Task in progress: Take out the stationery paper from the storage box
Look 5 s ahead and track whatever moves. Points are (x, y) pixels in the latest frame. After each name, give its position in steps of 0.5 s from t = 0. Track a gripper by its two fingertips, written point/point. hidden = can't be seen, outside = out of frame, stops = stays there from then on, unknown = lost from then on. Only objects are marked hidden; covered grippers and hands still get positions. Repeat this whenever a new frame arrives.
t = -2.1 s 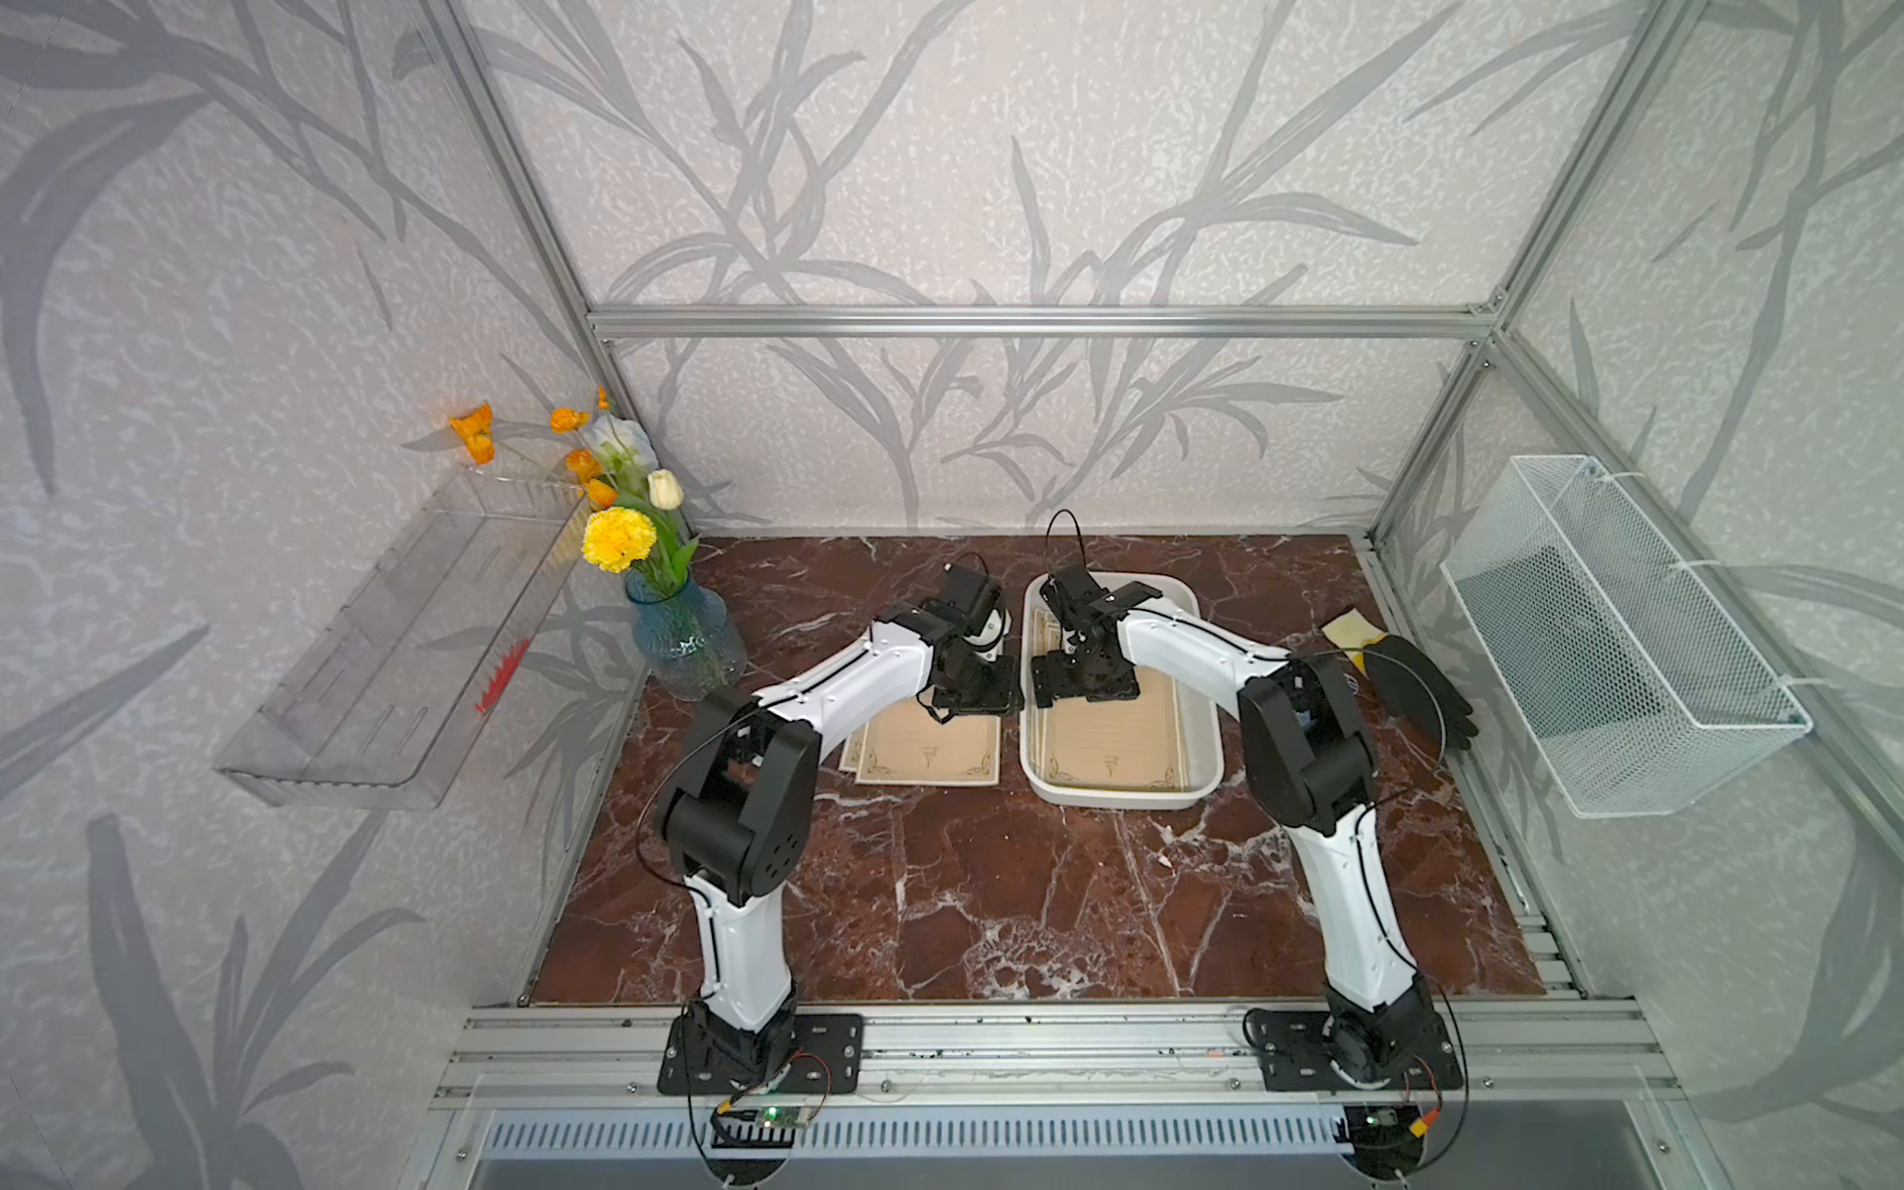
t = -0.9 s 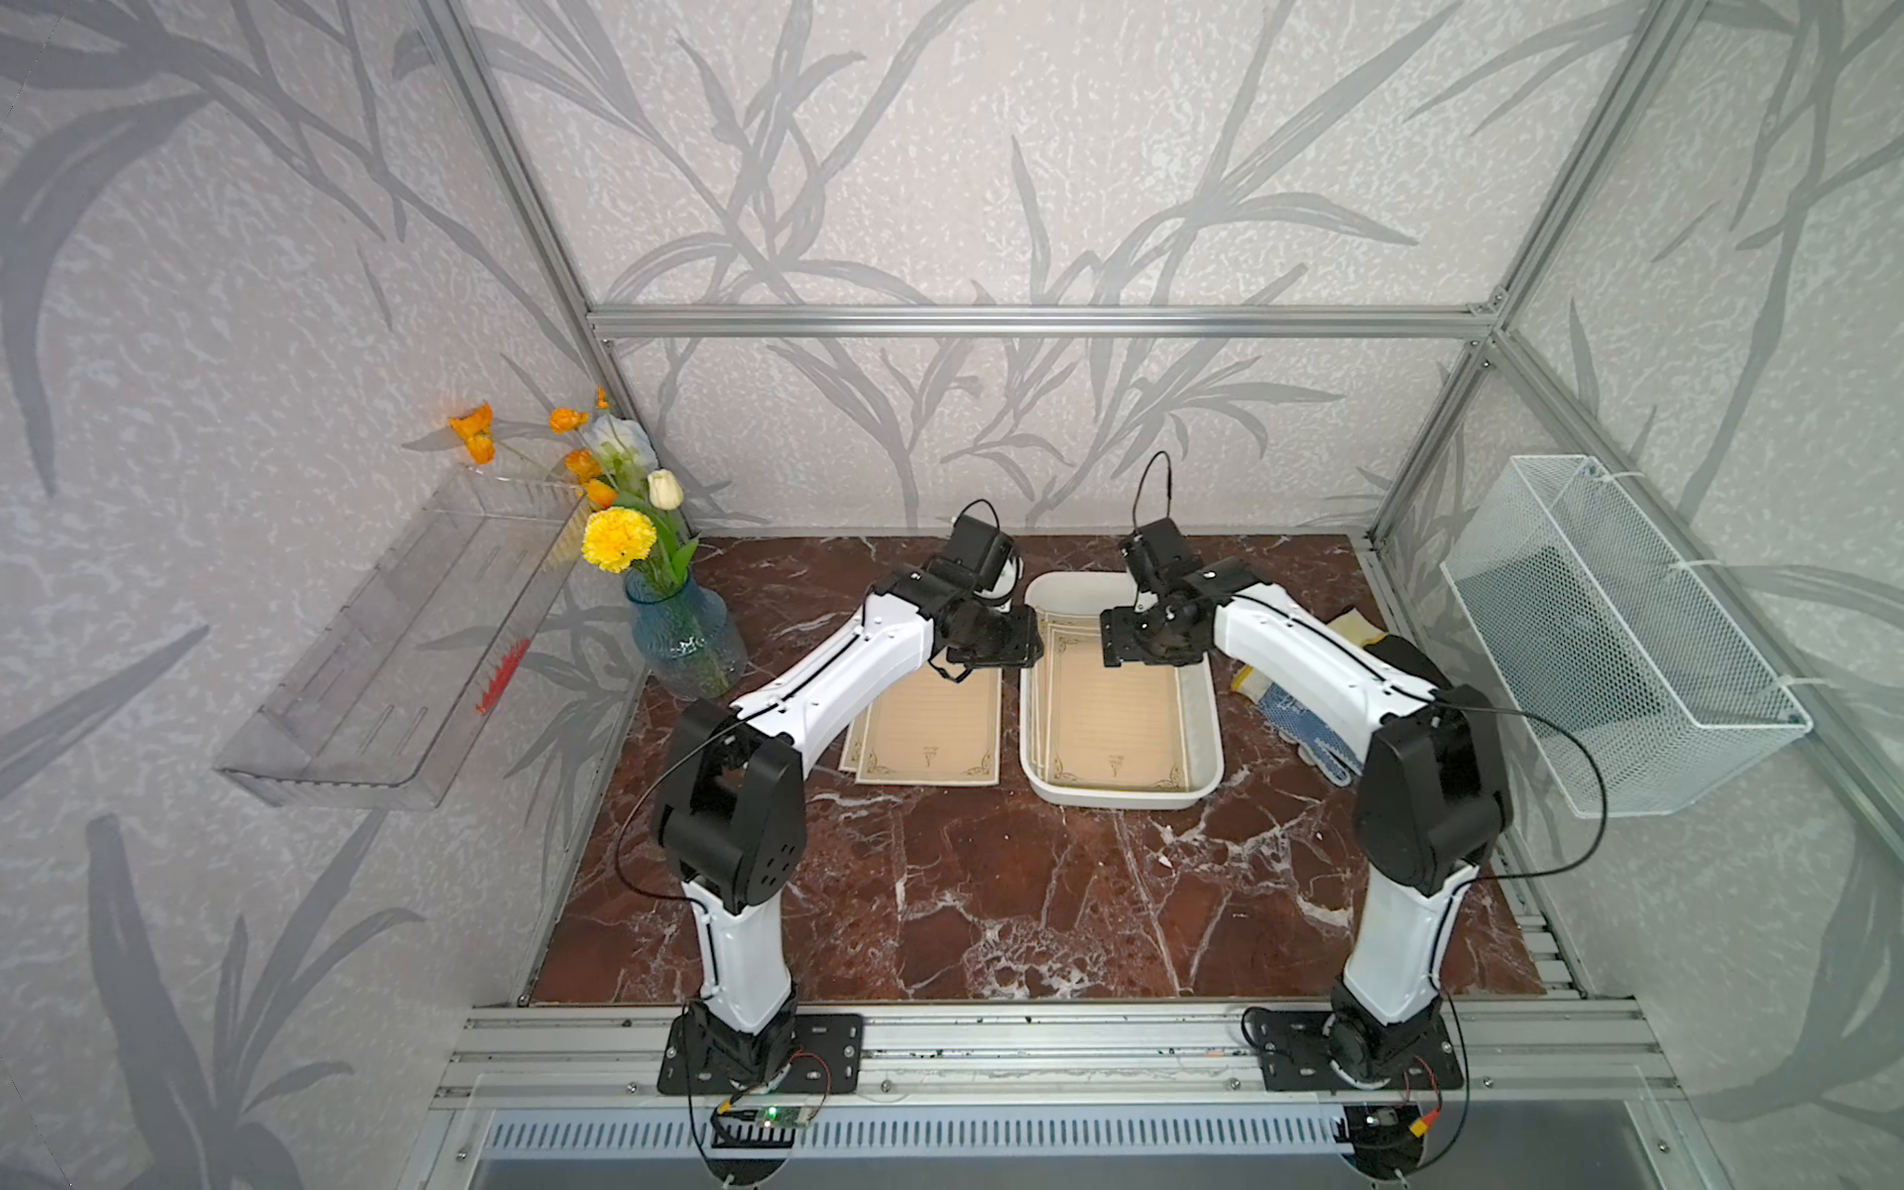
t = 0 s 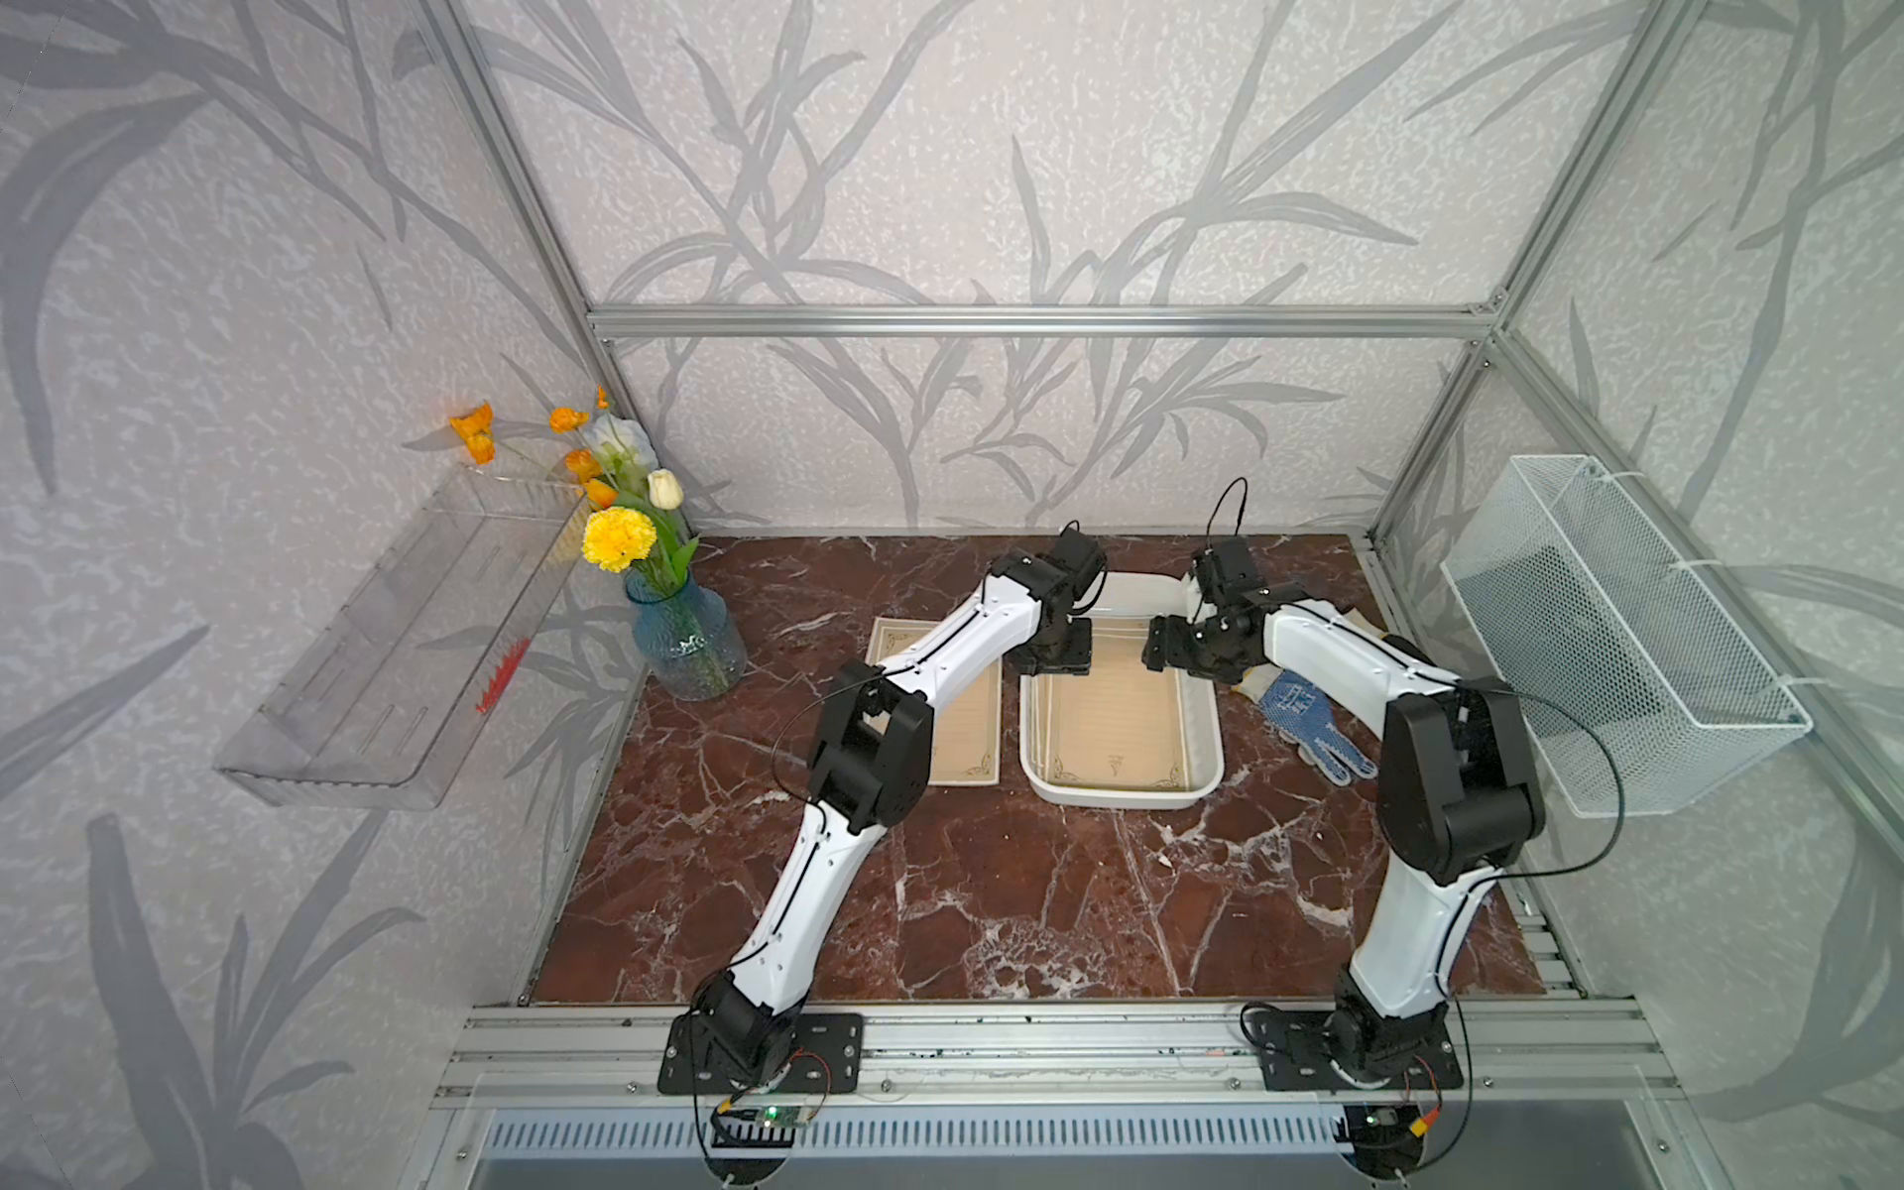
robot's left gripper: (1043, 670)/(1078, 670) (1051, 691)/(1082, 690) (1050, 692)/(1081, 692) (1049, 701)/(1083, 702) (1050, 710)/(1082, 711) (1062, 708)/(1083, 708) (1076, 697)/(1086, 696) (1084, 710)/(1091, 708) stops

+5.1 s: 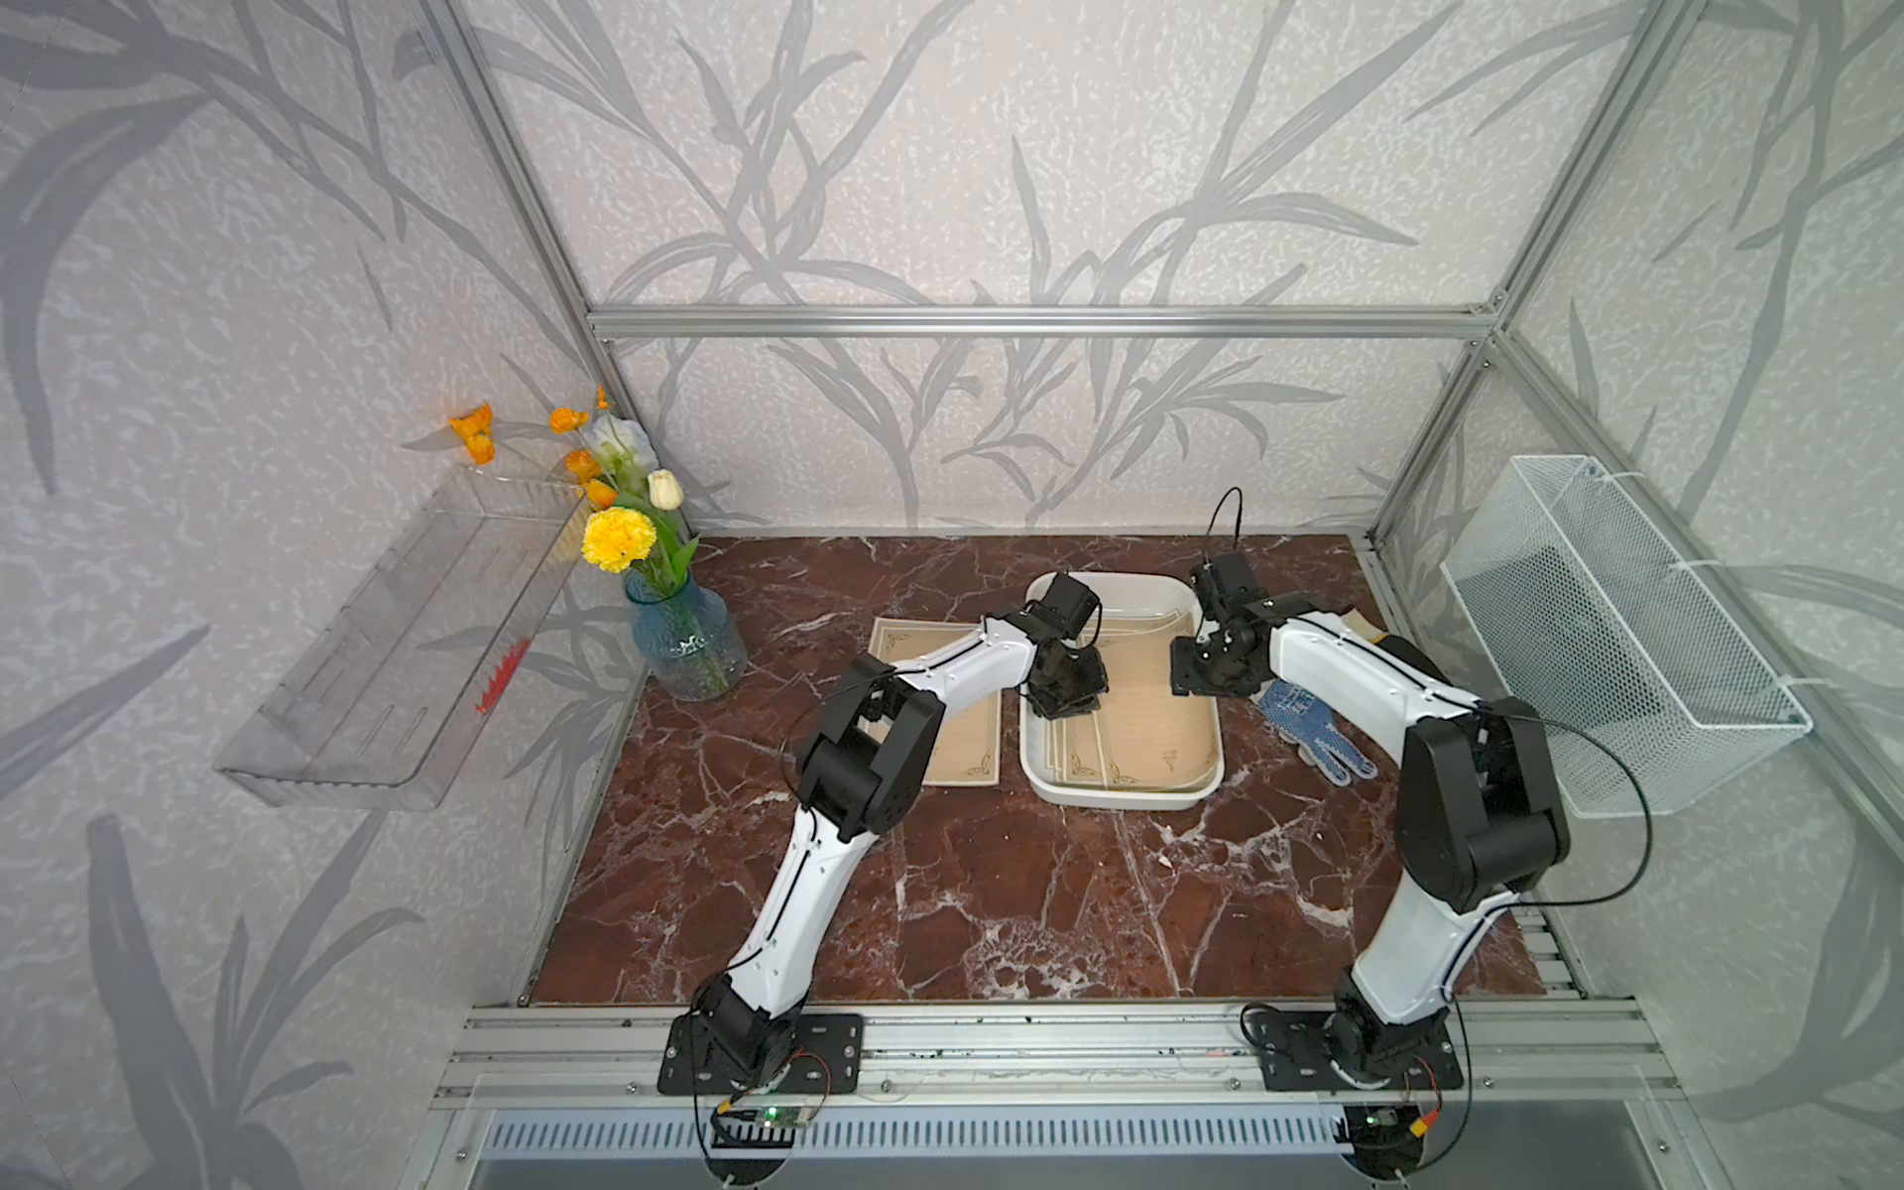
beige stationery sheet: (1151, 699) (1151, 699) (1151, 699) (1140, 649) (1101, 563) (1071, 514) (1086, 522) (1093, 563) (1070, 561) (1041, 567) (985, 530)
robot's left gripper: (1090, 707)/(1096, 704) (1091, 707)/(1097, 704) (1092, 707)/(1101, 704) (1070, 659)/(1105, 647) (958, 566)/(993, 558) (954, 572)/(985, 595) (958, 568)/(984, 588) (988, 557)/(995, 588) (992, 594)/(992, 615) (992, 588)/(992, 590) (920, 525)/(920, 525)
robot's right gripper: (1172, 682)/(1208, 684) (1180, 690)/(1198, 691) (1188, 697)/(1191, 697) (1166, 633)/(1168, 633) (1162, 582)/(1164, 581) (1133, 552)/(1135, 551) (1160, 559)/(1161, 558) (1159, 607)/(1159, 605) (1170, 601)/(1170, 599) (1145, 595)/(1146, 593) (1150, 585)/(1198, 560)

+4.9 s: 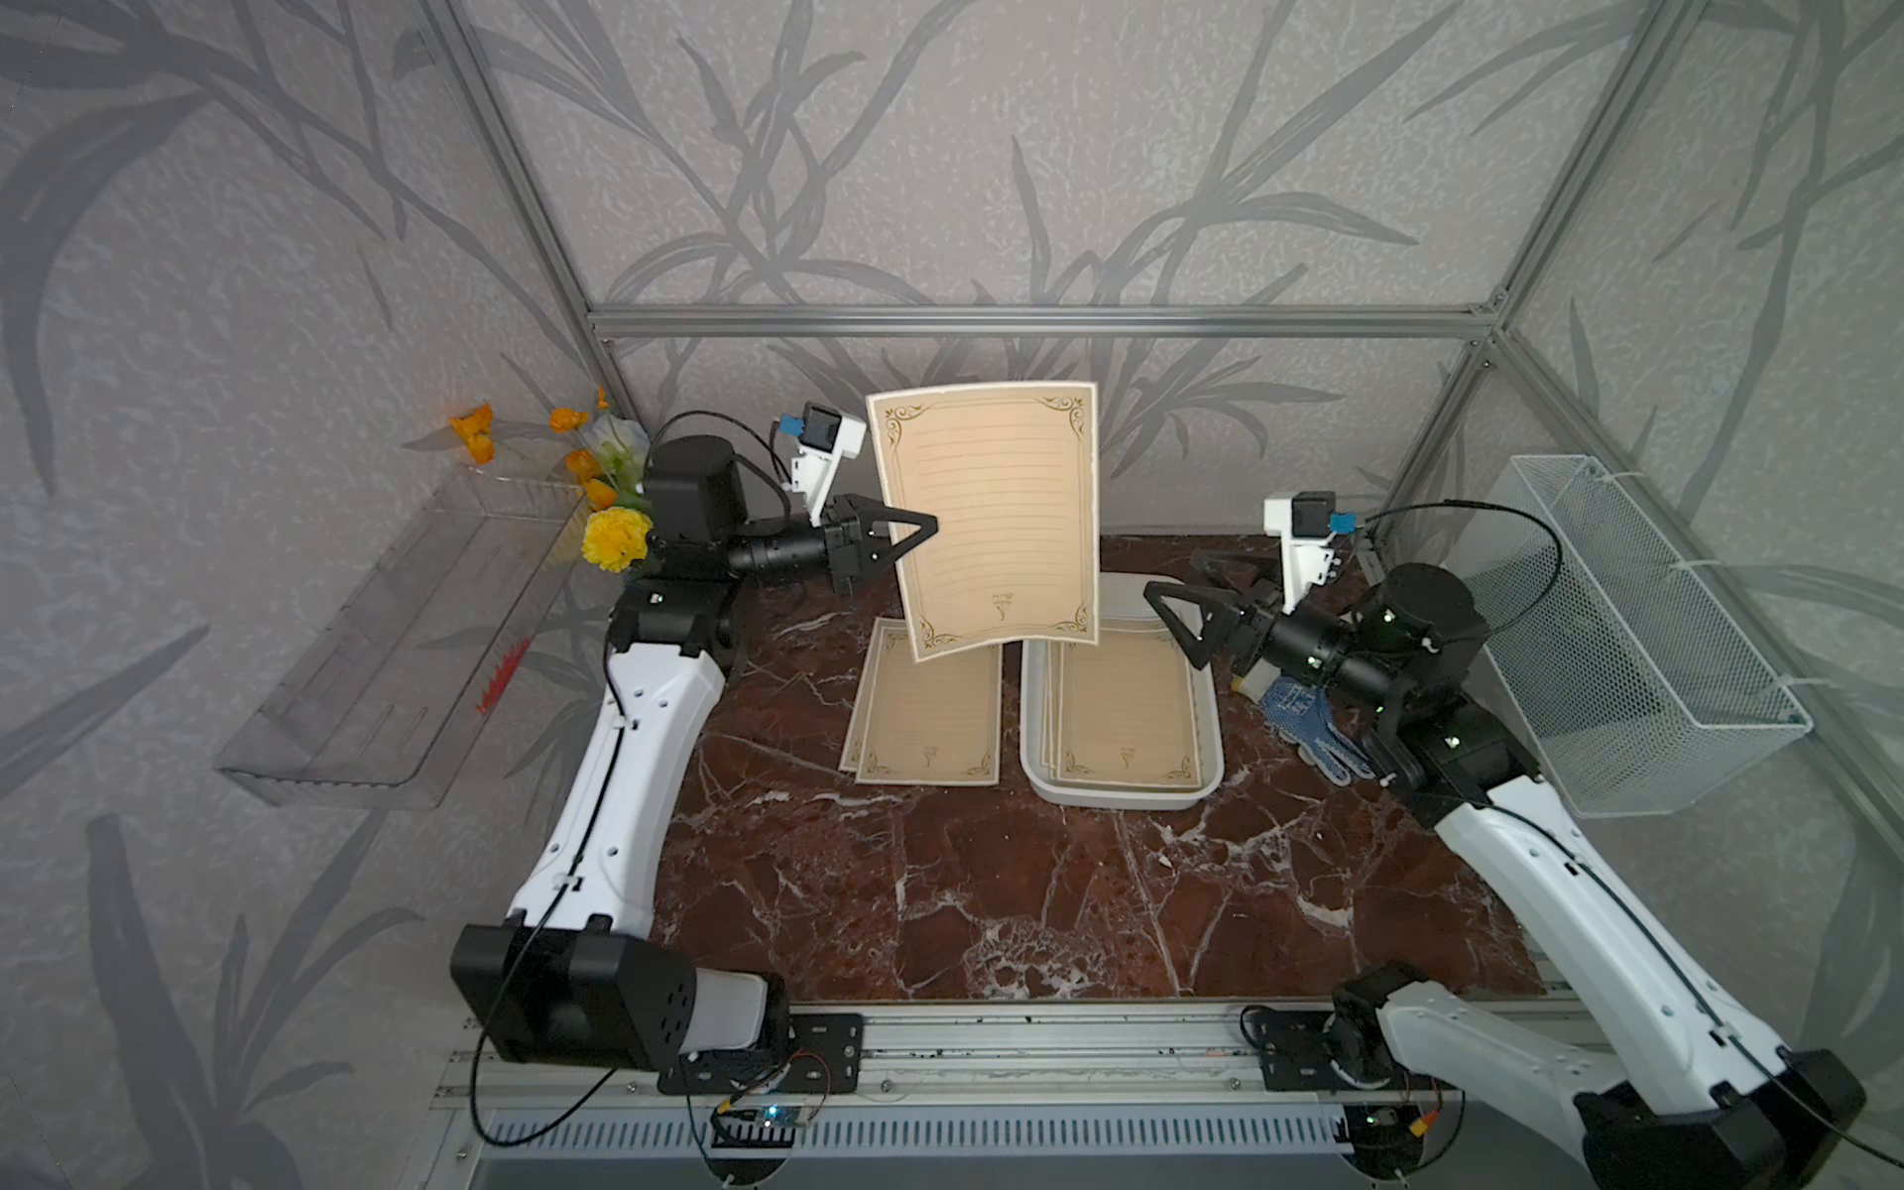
beige stationery sheet: (994, 515) (949, 589) (940, 630) (926, 650) (926, 670) (928, 689) stops
robot's left gripper: (934, 524)/(935, 525) (923, 586)/(923, 586) (926, 624)/(926, 624) (912, 629)/(912, 628) (908, 644)/(908, 643) (893, 670)/(900, 663) (854, 688)/(877, 676) (839, 643)/(868, 636) (946, 612)/(974, 609) (1024, 645)/(1052, 644) (1046, 667)/(1078, 667)
robot's right gripper: (1149, 586)/(1191, 557) (1149, 593)/(1204, 574) (1148, 591)/(1205, 577) (1150, 596)/(1213, 588) (1152, 602)/(1217, 598) (1154, 599)/(1220, 595) (1156, 597)/(1222, 595) (1166, 605)/(1236, 605) (1206, 630)/(1273, 641) (1185, 655)/(1243, 669) (1170, 670)/(1225, 685)

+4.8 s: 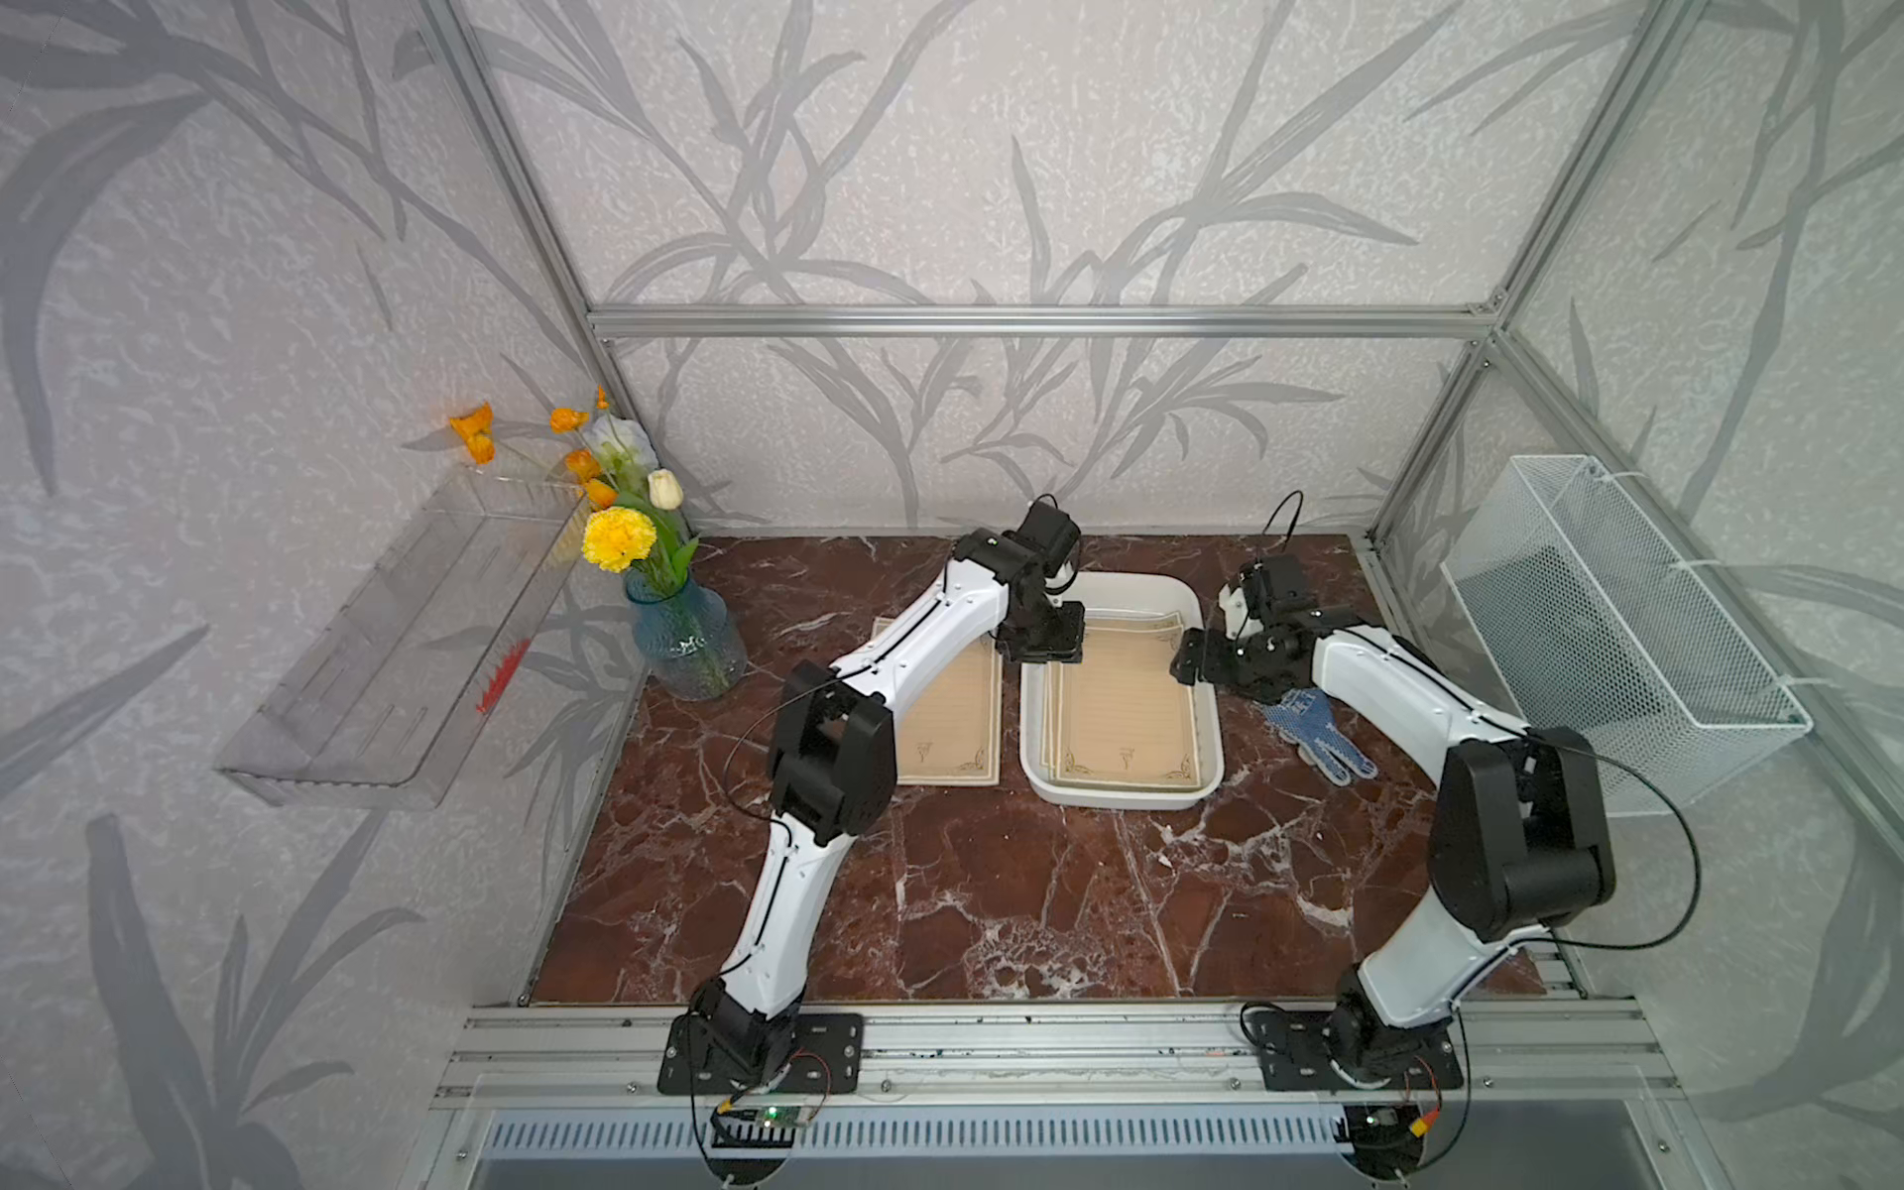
robot's left gripper: (1047, 657)/(1077, 657) (1042, 675)/(1075, 676) (1053, 704)/(1083, 704) (1054, 706)/(1083, 706) (1051, 706)/(1081, 705) (1058, 703)/(1081, 701) (1069, 687)/(1084, 685) (1081, 694)/(1082, 694) (1089, 694)/(1090, 693) (1098, 690)/(1099, 690) (1085, 708)/(1086, 707)

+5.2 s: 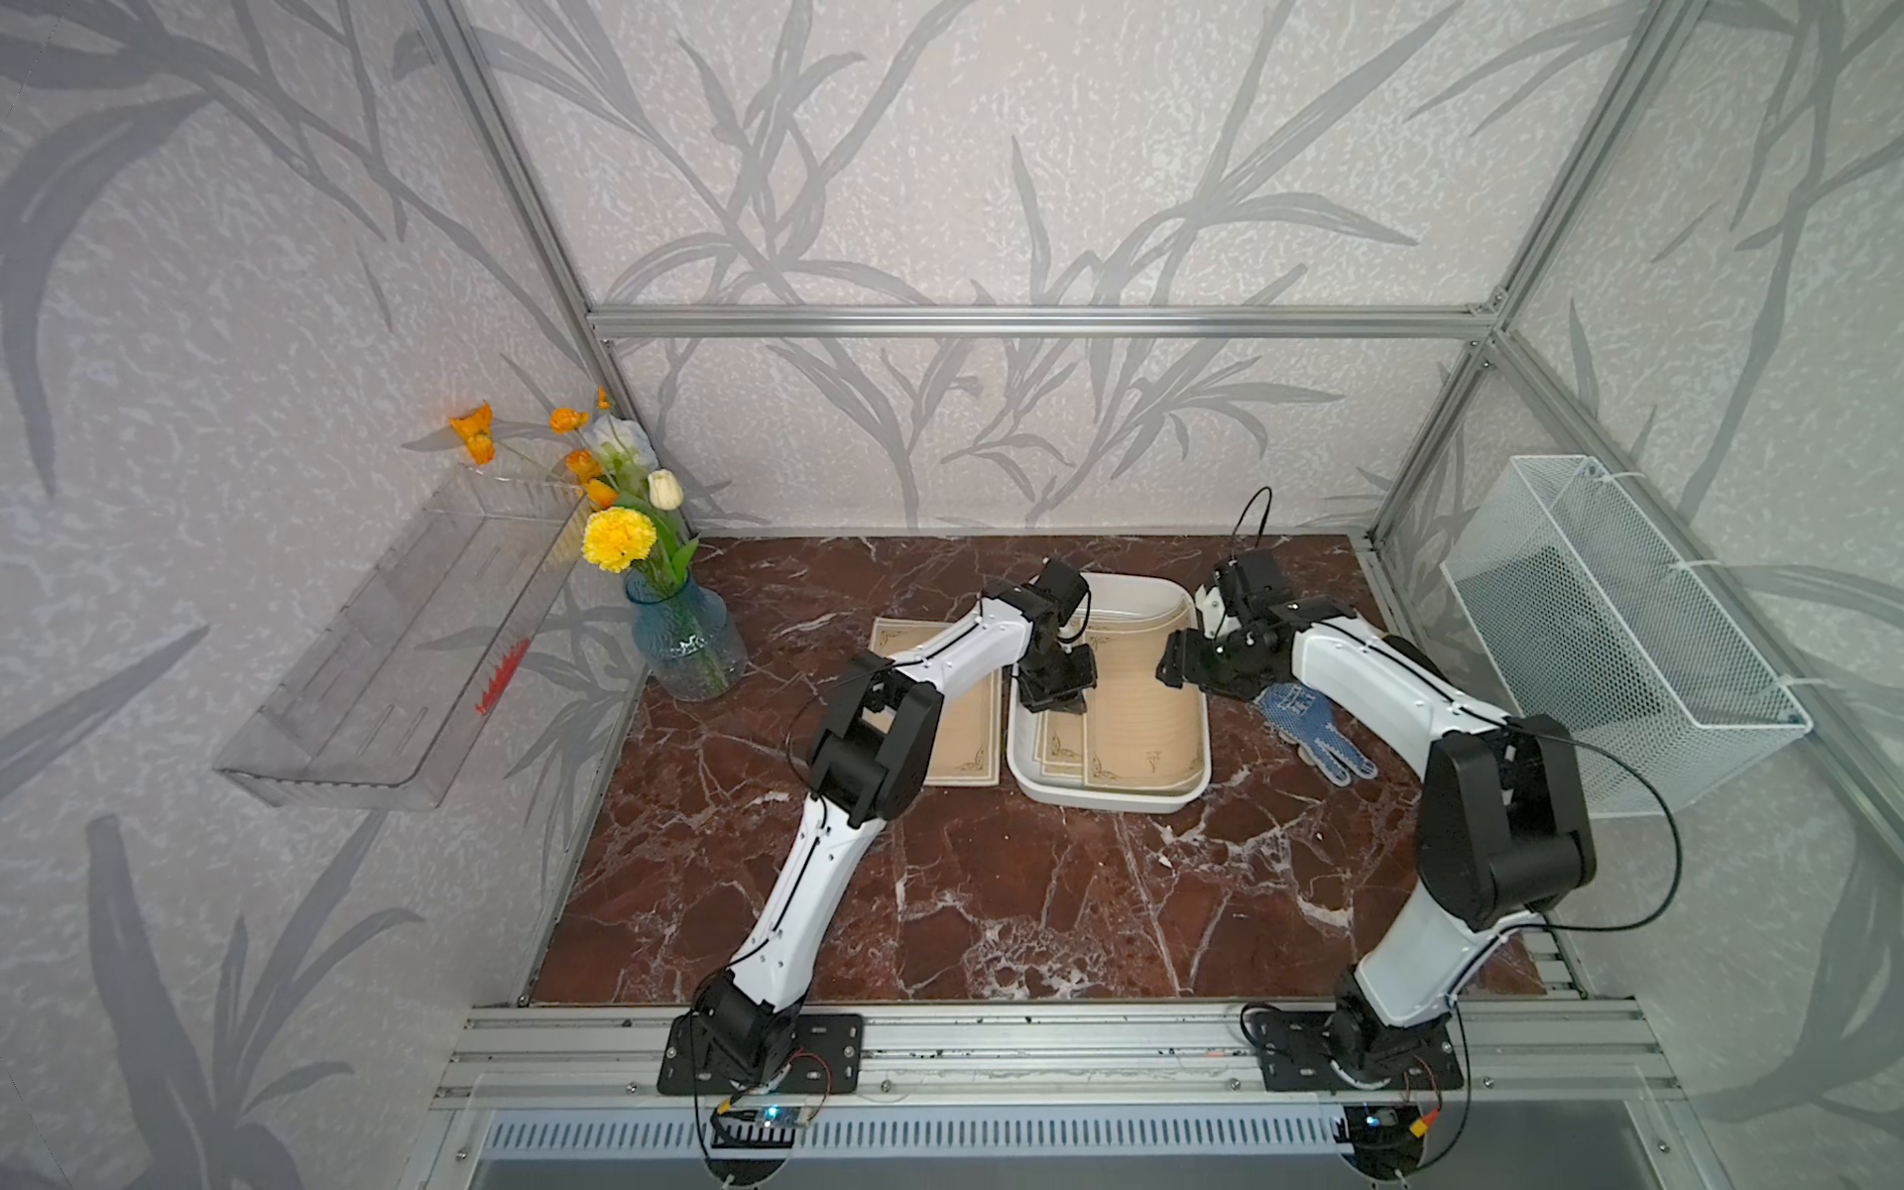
beige stationery sheet: (1142, 699) (1136, 702) (1136, 705) (1136, 678) (1136, 655) (1141, 644) (1138, 640) (1135, 646) (1114, 675) (1082, 706) (1077, 708)
robot's left gripper: (1083, 709)/(1084, 708) (1085, 709)/(1086, 709) (1087, 709)/(1088, 709) (1064, 686)/(1087, 677) (1055, 667)/(1077, 656) (1069, 668)/(1089, 654) (1077, 692)/(1097, 676) (1092, 692)/(1108, 675) (1083, 697)/(1099, 682) (1070, 703)/(1087, 690) (1029, 643)/(1050, 633)
robot's right gripper: (1159, 674)/(1204, 684) (1155, 679)/(1176, 684) (1153, 696)/(1177, 699) (1167, 680)/(1169, 680) (1161, 659)/(1163, 660) (1171, 649)/(1172, 649) (1165, 645)/(1165, 645) (1165, 646)/(1166, 646) (1169, 657)/(1177, 661) (1137, 675)/(1166, 678) (1121, 693)/(1160, 694)

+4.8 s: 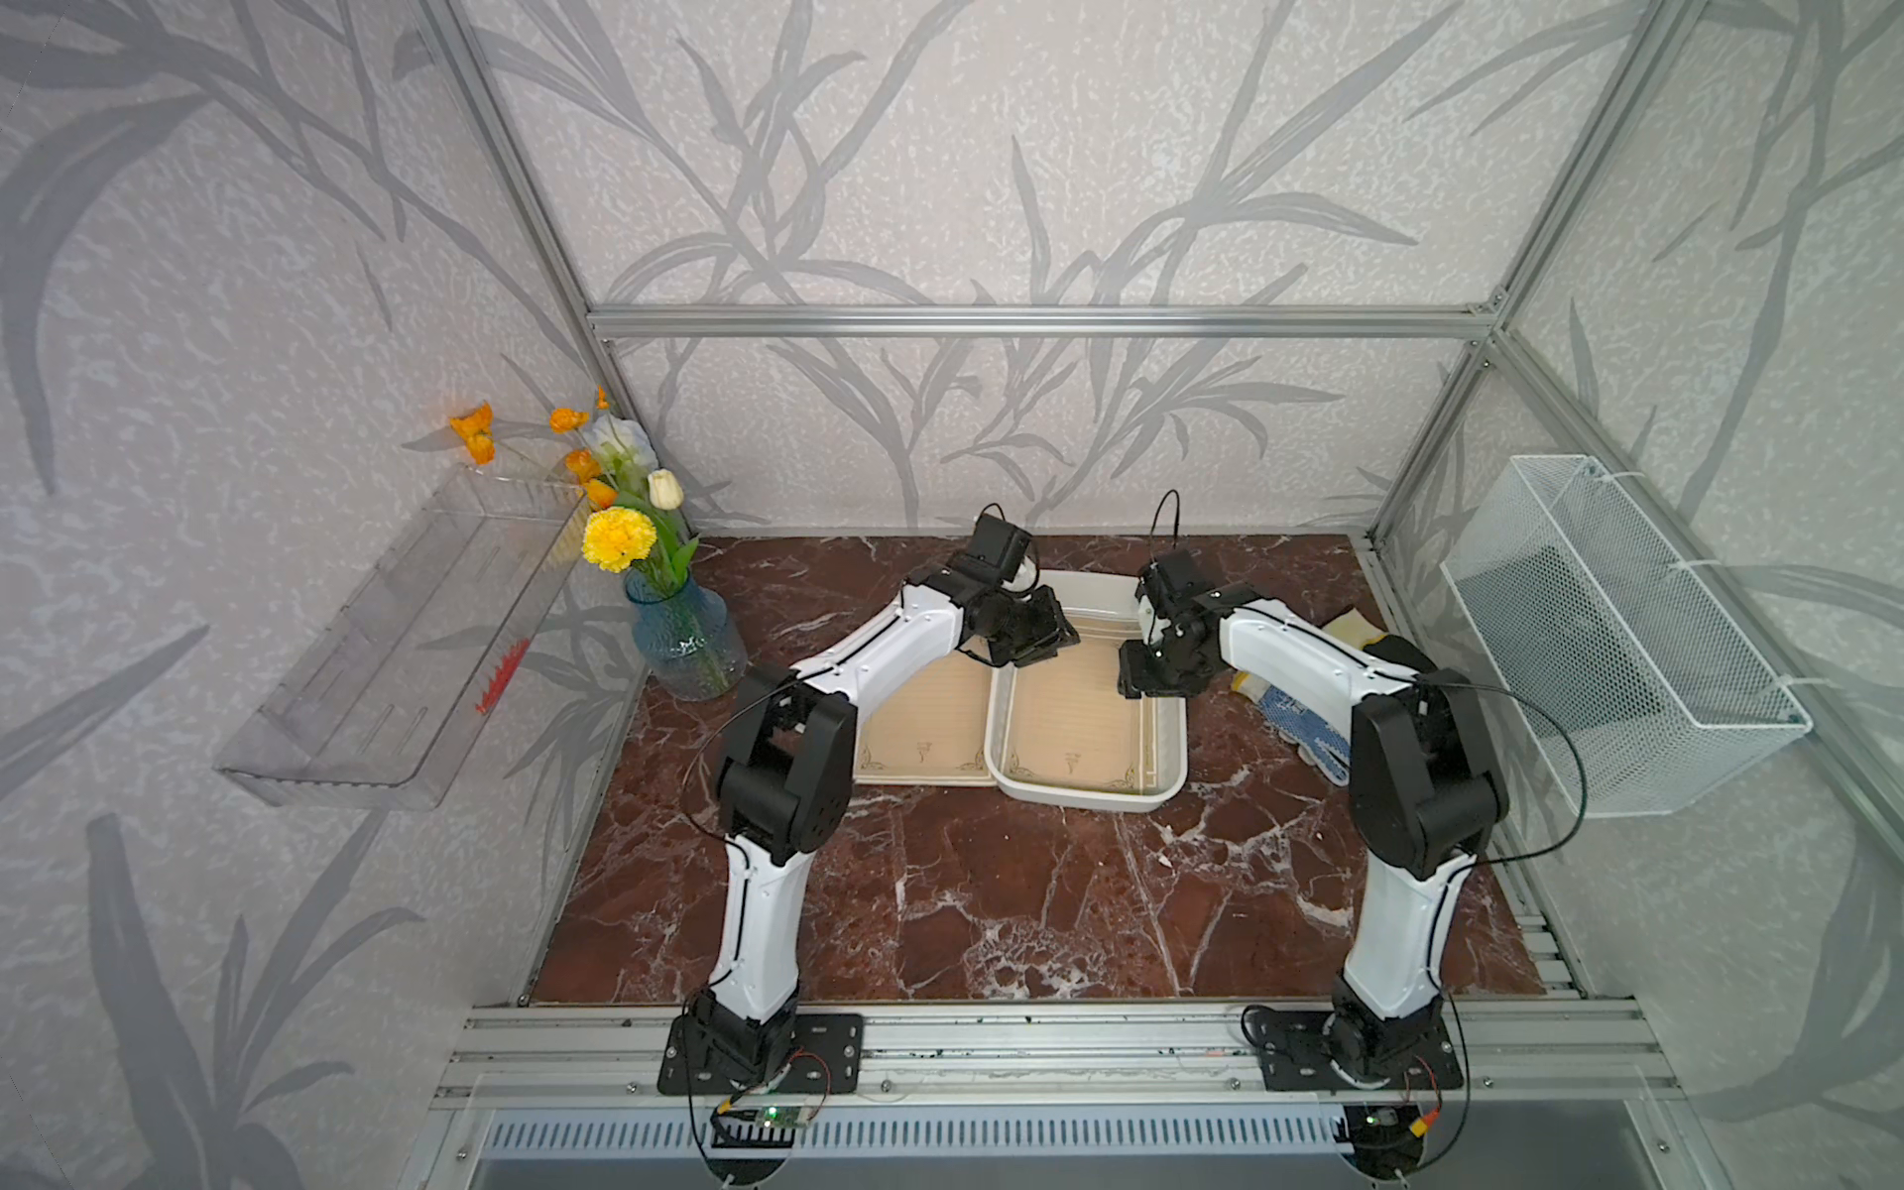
robot's left gripper: (1056, 650)/(1075, 639) (1004, 670)/(1024, 660) (1006, 672)/(1026, 662) (985, 645)/(1005, 634) (991, 686)/(1010, 676) (994, 690)/(1014, 680) (995, 688)/(1015, 678) (996, 685)/(1016, 674) (997, 678)/(1017, 667) (1012, 638)/(1031, 631) (1029, 666)/(1056, 663)
robot's right gripper: (1121, 688)/(1155, 688) (1115, 696)/(1152, 697) (1107, 704)/(1144, 707) (1103, 702)/(1141, 705) (1096, 698)/(1126, 702) (1094, 696)/(1107, 698) (1092, 698)/(1093, 698) (1067, 674)/(1097, 678) (1014, 708)/(1049, 708) (1097, 667)/(1136, 666) (1148, 665)/(1187, 669)

